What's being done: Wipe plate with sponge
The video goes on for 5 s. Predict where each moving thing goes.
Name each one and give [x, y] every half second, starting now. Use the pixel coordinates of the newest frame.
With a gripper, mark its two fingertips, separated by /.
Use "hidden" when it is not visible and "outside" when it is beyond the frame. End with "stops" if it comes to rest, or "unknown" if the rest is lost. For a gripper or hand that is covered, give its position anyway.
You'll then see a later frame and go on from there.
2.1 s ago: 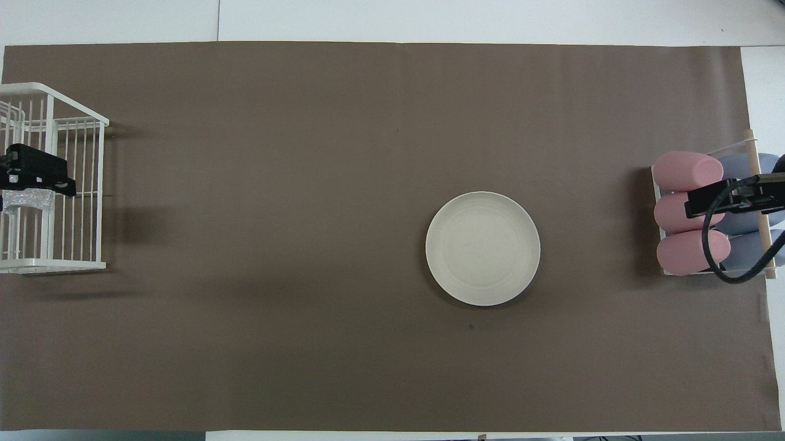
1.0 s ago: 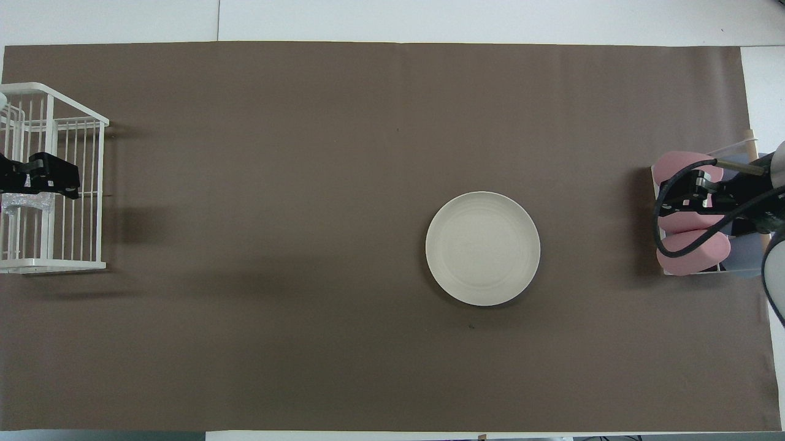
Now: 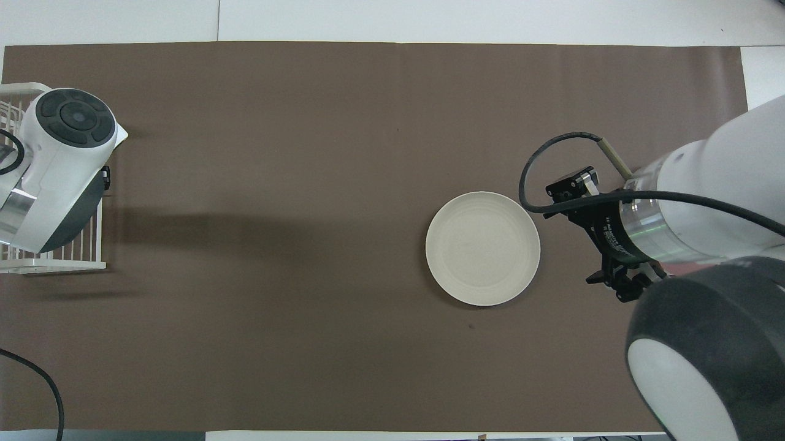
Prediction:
silver mesh sponge: hidden hidden hidden hidden [49, 201] [91, 198] [124, 189] [175, 219] [213, 233] [263, 266] [269, 273]
robot's left gripper: [77, 187]/[10, 186] [71, 187]/[9, 186] [41, 187]/[33, 187] [29, 182]/[25, 182] [49, 184]/[45, 185] [89, 188]/[86, 190] [120, 181]/[119, 183] [167, 213]/[166, 215] [202, 226]/[202, 228] [257, 268]/[258, 268] [261, 272]/[262, 273]
robot's right gripper: [578, 273]/[540, 213] [474, 244]/[448, 181] [388, 260]/[379, 196] [355, 282]/[346, 217] [355, 284]/[347, 219] [353, 286]/[345, 221] [346, 284]/[338, 219] [343, 287]/[335, 224] [325, 280]/[317, 215] [292, 277]/[286, 212] [293, 291]/[291, 227]

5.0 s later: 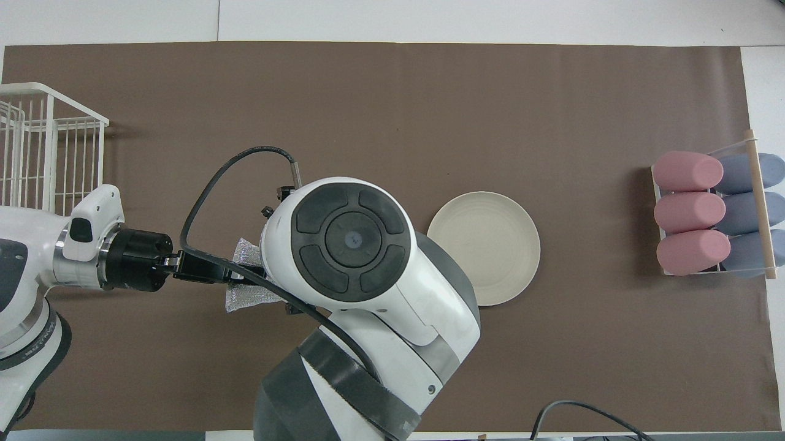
silver mesh sponge: [269, 273] [267, 271] [264, 272] [265, 275] [266, 277] [274, 280] [366, 246] [440, 237] [453, 242] [475, 245] [478, 247]
robot's left gripper: [261, 273]/[262, 273] [259, 271]/[260, 271] [256, 271]/[257, 271] [255, 271]/[256, 272] [247, 268]/[255, 273] [233, 281]/[234, 285] [195, 270]/[180, 276] [151, 263]/[119, 265] [121, 264]/[79, 263] stops
robot's right gripper: [294, 289]/[291, 225] [283, 305]/[284, 242] [272, 298]/[273, 256] [272, 277]/[272, 267] [275, 279]/[275, 271] [301, 273]/[299, 266] [394, 237]/[392, 231] [452, 235]/[449, 230] [463, 243]/[461, 238] [491, 234]/[489, 229] [482, 241]/[480, 236]

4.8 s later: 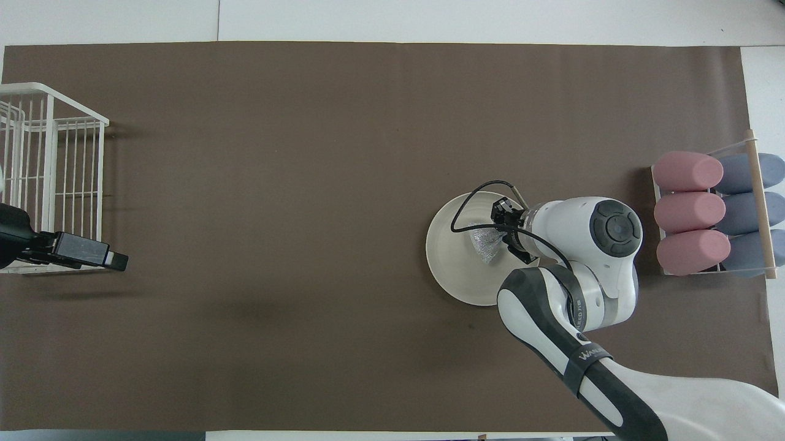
silver mesh sponge: [489, 243] [460, 255] [475, 250] [471, 251] [451, 258] [440, 253] [448, 271] [443, 285] [411, 273] hidden hidden
robot's left gripper: [120, 263]/[79, 262] [123, 262]/[81, 262] [123, 262]/[81, 262] [123, 262]/[81, 262] [125, 262]/[82, 262] [126, 262]/[83, 262] [142, 256]/[104, 262] [183, 251]/[175, 270] [228, 247]/[234, 270] [291, 259]/[290, 279] [303, 257]/[302, 270]
robot's right gripper: [495, 235]/[493, 230] [460, 251]/[457, 246] [486, 238]/[483, 234] [483, 240]/[480, 235] [456, 255]/[453, 250] [450, 247]/[447, 242] [457, 264]/[454, 257] [446, 279]/[443, 271] [381, 267]/[379, 259] [354, 261]/[353, 253] [354, 261]/[353, 253]

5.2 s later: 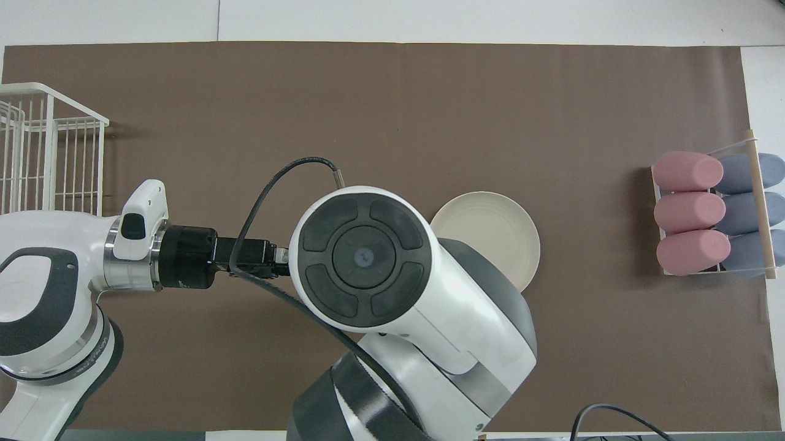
silver mesh sponge: hidden hidden hidden [343, 260] [335, 267] [263, 270] [186, 266] [129, 280] hidden hidden hidden
robot's left gripper: [305, 257]/[305, 266] [318, 256]/[318, 258] [318, 256]/[318, 257] [317, 256]/[317, 257] [299, 267]/[299, 267] [245, 269]/[244, 269] [178, 265]/[176, 264] [127, 272]/[124, 271] [65, 266]/[61, 266] [18, 217]/[14, 216] [31, 180]/[29, 179]
robot's right gripper: [354, 261]/[353, 253] [355, 260]/[353, 252] [358, 273]/[353, 237] [436, 259]/[400, 204] [560, 217]/[501, 181] [613, 198]/[546, 180] [677, 205]/[606, 193] [726, 210]/[654, 204] [761, 195]/[690, 192] [770, 192]/[699, 189] [770, 192]/[699, 189]

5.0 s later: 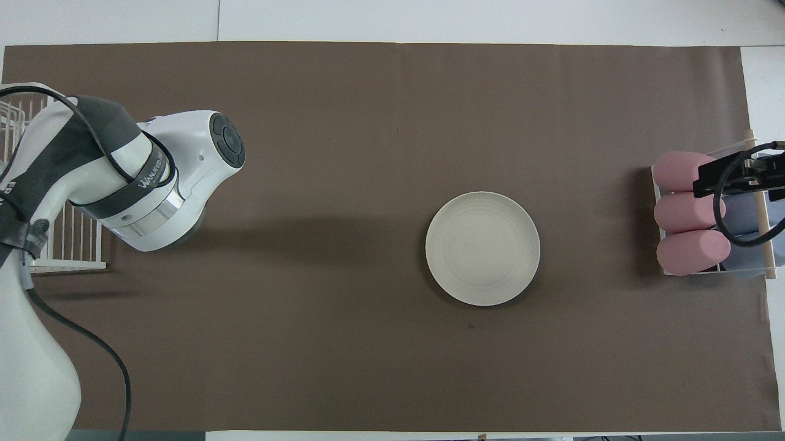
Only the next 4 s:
robot's left gripper: [27, 182]/[24, 181] [26, 165]/[23, 164] [30, 165]/[27, 164] [44, 167]/[14, 163] [63, 168]/[5, 160] [75, 167]/[9, 168] [35, 185]/outside [36, 230]/outside [79, 225]/[12, 235]

